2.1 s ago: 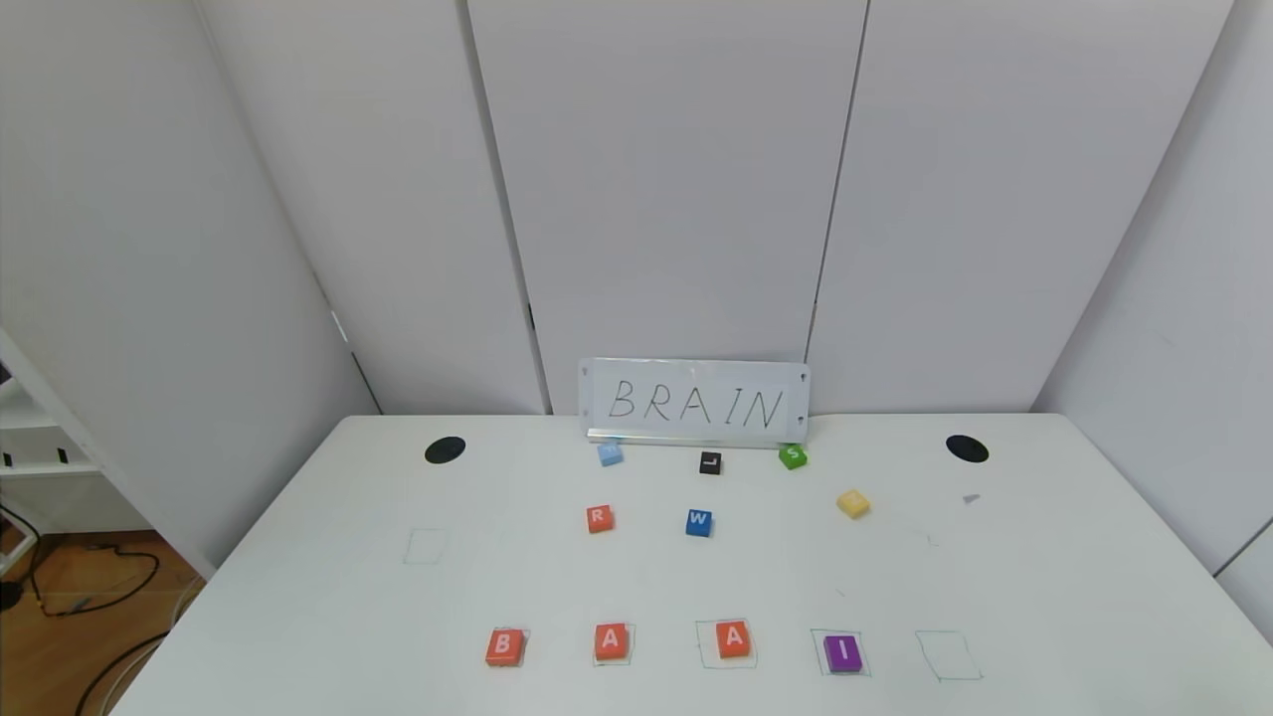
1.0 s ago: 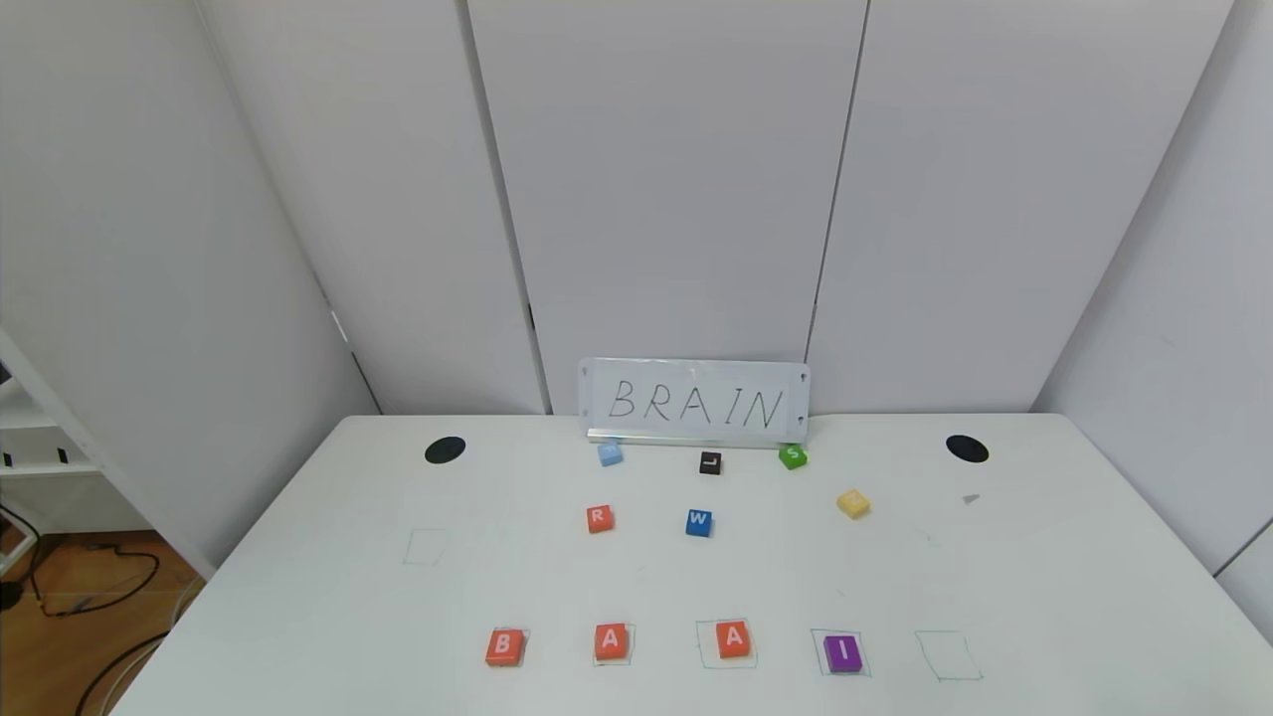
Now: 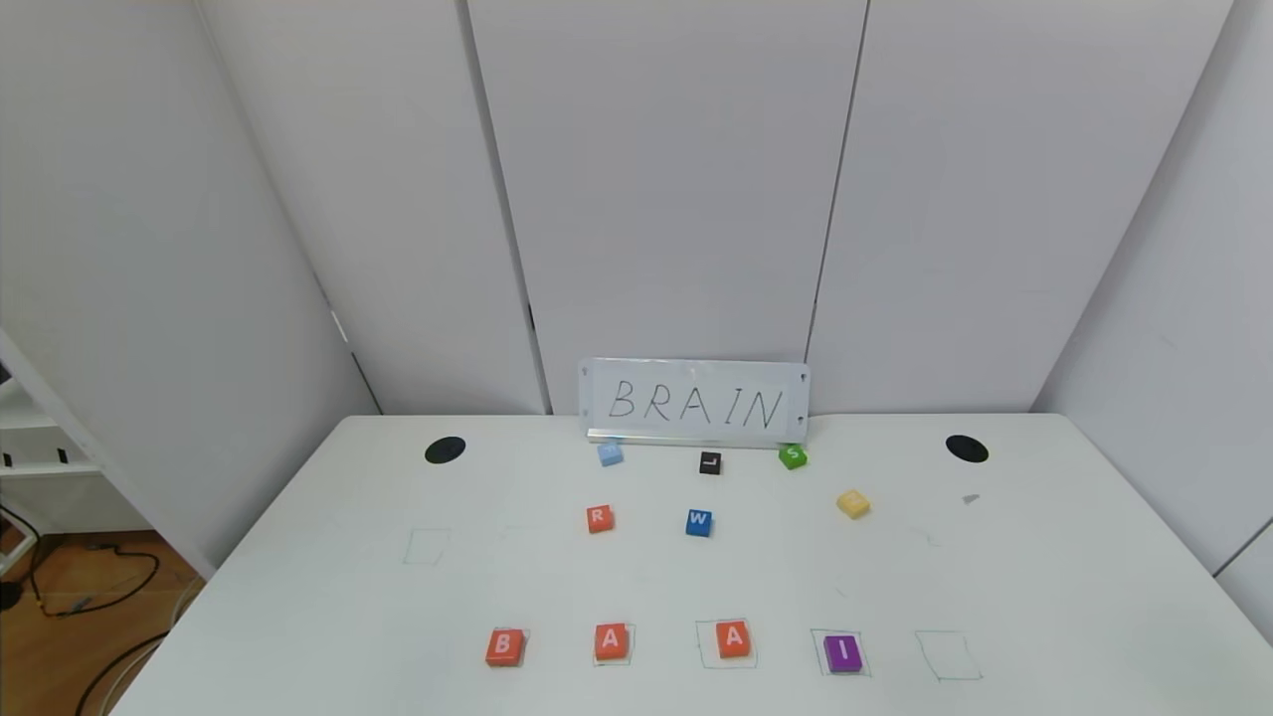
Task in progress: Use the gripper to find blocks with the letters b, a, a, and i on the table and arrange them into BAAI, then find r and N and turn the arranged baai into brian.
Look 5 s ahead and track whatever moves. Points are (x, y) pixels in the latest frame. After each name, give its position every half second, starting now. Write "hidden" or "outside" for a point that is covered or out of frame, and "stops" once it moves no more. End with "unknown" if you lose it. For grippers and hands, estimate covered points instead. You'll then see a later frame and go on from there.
robot's left gripper: outside outside (30, 375) (214, 390) (300, 436) (326, 479) (353, 503) (425, 526) (489, 553) (547, 574) (589, 609)
robot's right gripper: outside outside outside (1198, 380) (1121, 395) (1101, 434) (1120, 430) (1140, 449) stops

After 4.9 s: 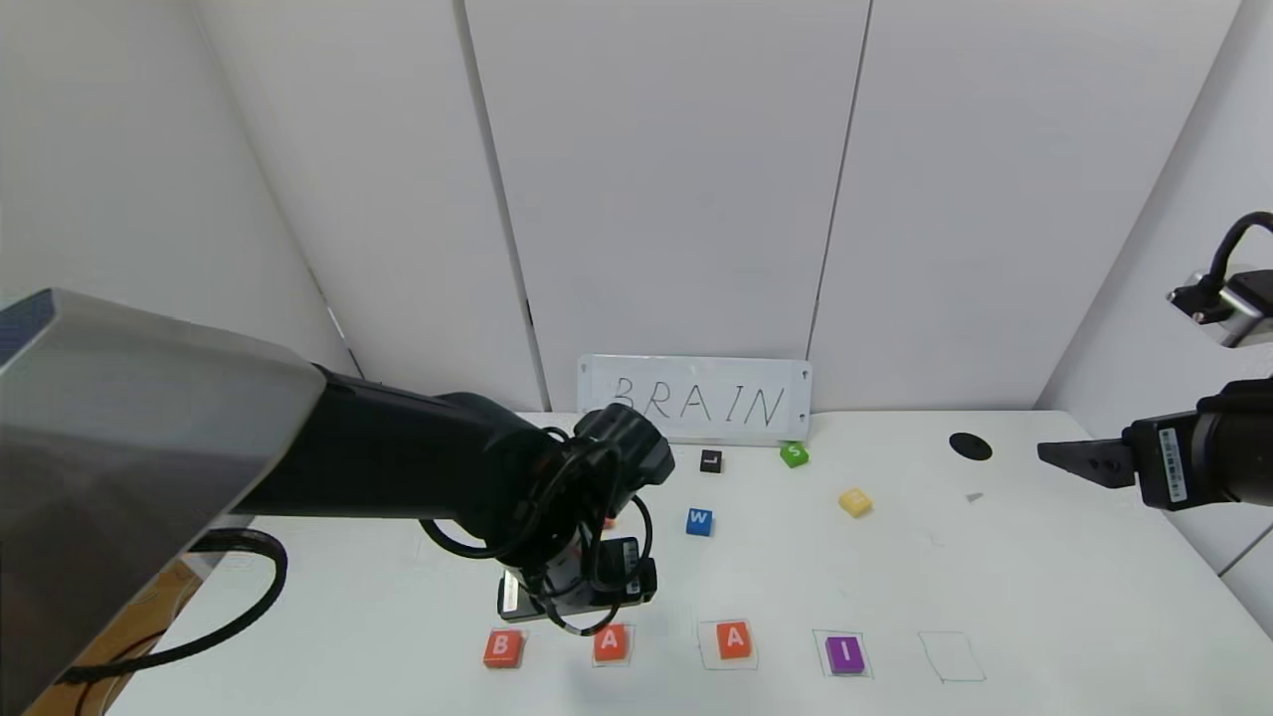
red block with letter A: (611, 640) (611, 640) (611, 640) (611, 640) (611, 641) (613, 645) (612, 644) (596, 620) (555, 585) (500, 561) (450, 543)
robot's left gripper: (587, 603) (598, 626) (599, 641) (599, 647) (599, 651) (604, 645) (604, 645) (601, 621) (545, 578) (484, 547) (441, 541)

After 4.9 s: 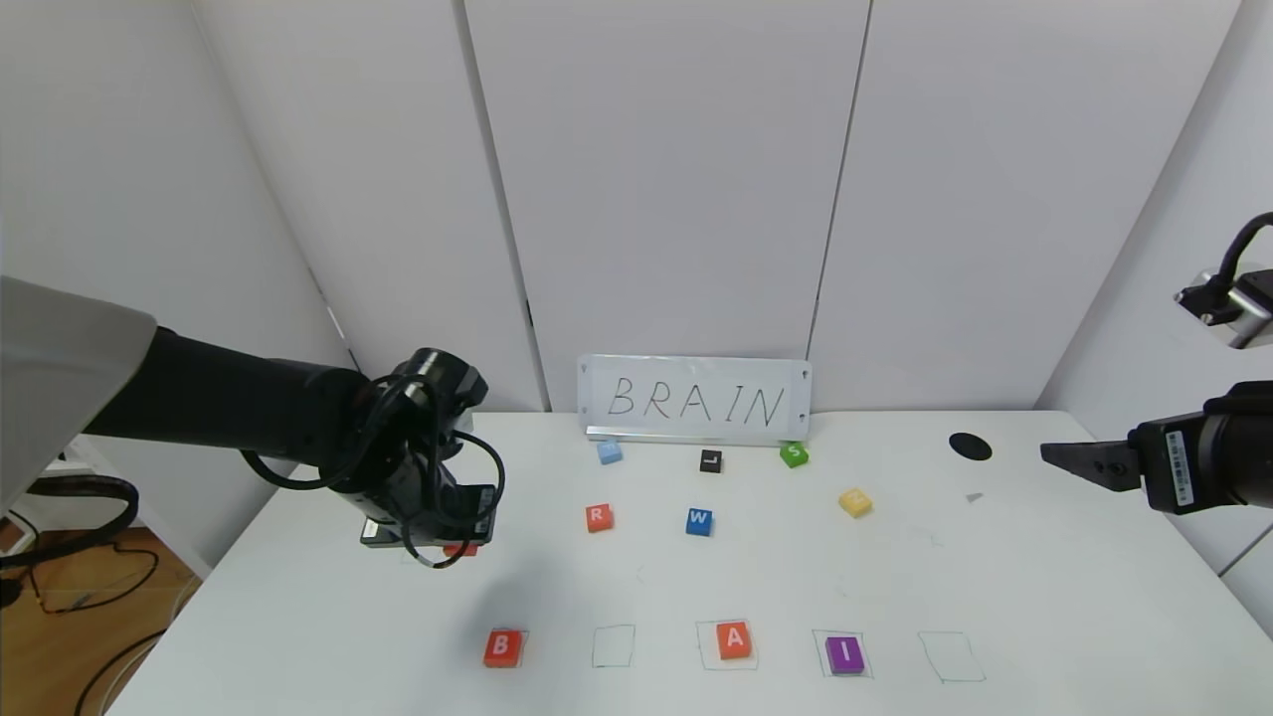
red block with letter A: (459, 543) (425, 543) (420, 539) (406, 551) (412, 550) (420, 549) stops
robot's left gripper: (454, 541) (418, 542) (415, 537) (400, 551) (406, 554) (413, 550) (413, 551) (413, 548) (413, 546) (412, 523) (439, 503)
robot's right gripper: (1143, 451) (1142, 453) (1140, 454) (1129, 464) (1123, 468) stops

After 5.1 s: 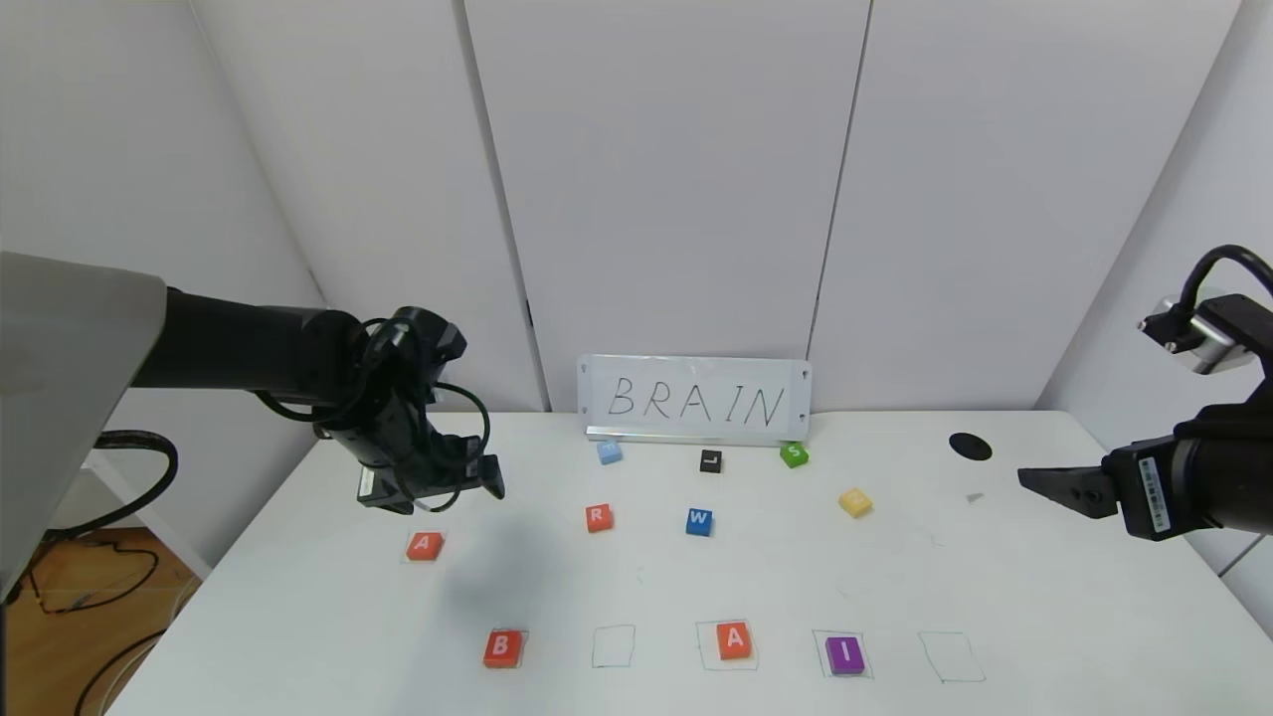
robot's left gripper: (448, 499) (510, 477) (550, 499) (573, 500) (588, 508) (592, 511) (593, 516) (595, 518) (597, 519) (592, 510) (577, 525)

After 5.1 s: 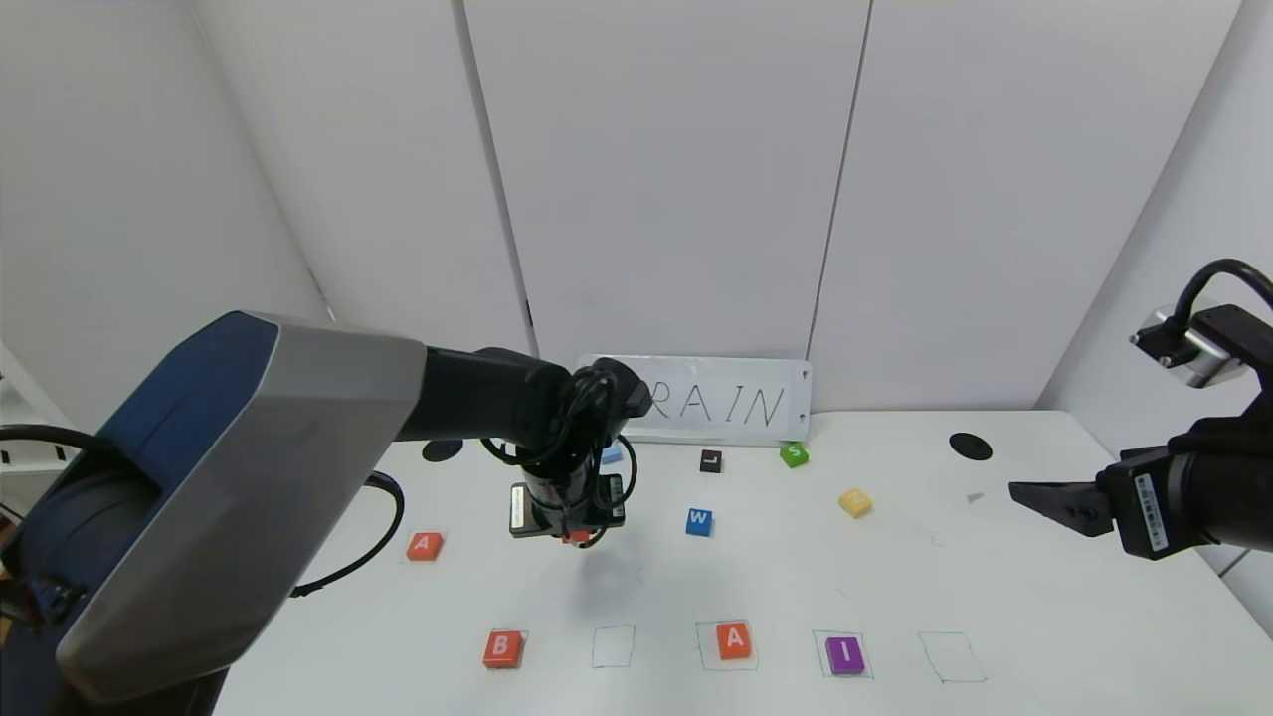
red block with letter R: (577, 529) (590, 555) (603, 585) hidden hidden hidden hidden hidden hidden hidden (615, 646)
robot's left gripper: (574, 528) (588, 555) (600, 587) (607, 625) (615, 650) (606, 659) (615, 652) (610, 656) (609, 660) (611, 631) (609, 590)
robot's right gripper: (1107, 486) (1102, 491) (1098, 493) (1095, 496) (1095, 497) (1096, 496) (1095, 497) (1093, 500) (1091, 501) stops

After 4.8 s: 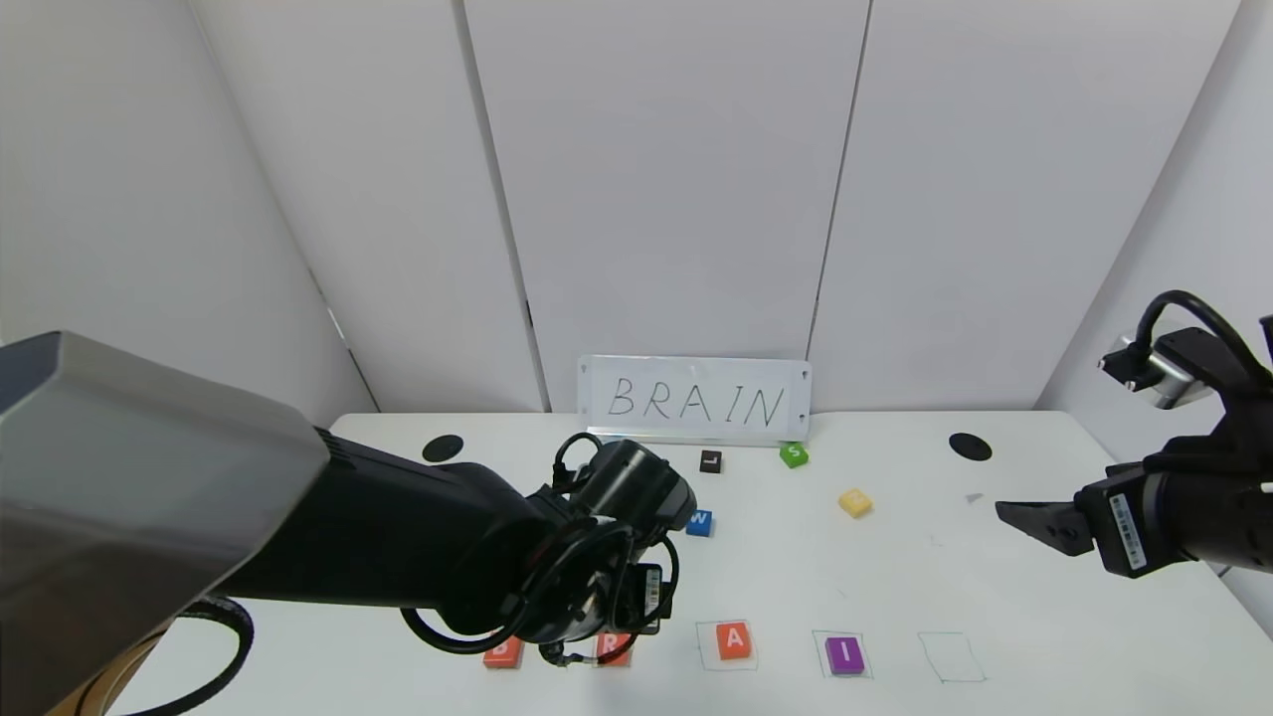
robot's left gripper: (609, 603) (587, 562) (502, 533) (458, 516) (443, 511) (446, 503) (447, 505) (445, 511) (446, 511) (448, 515) (454, 520)
robot's right gripper: (1090, 504) (1071, 509) (1032, 508) (980, 485) (955, 461) (910, 461) (895, 479) (870, 487) (852, 494) stops

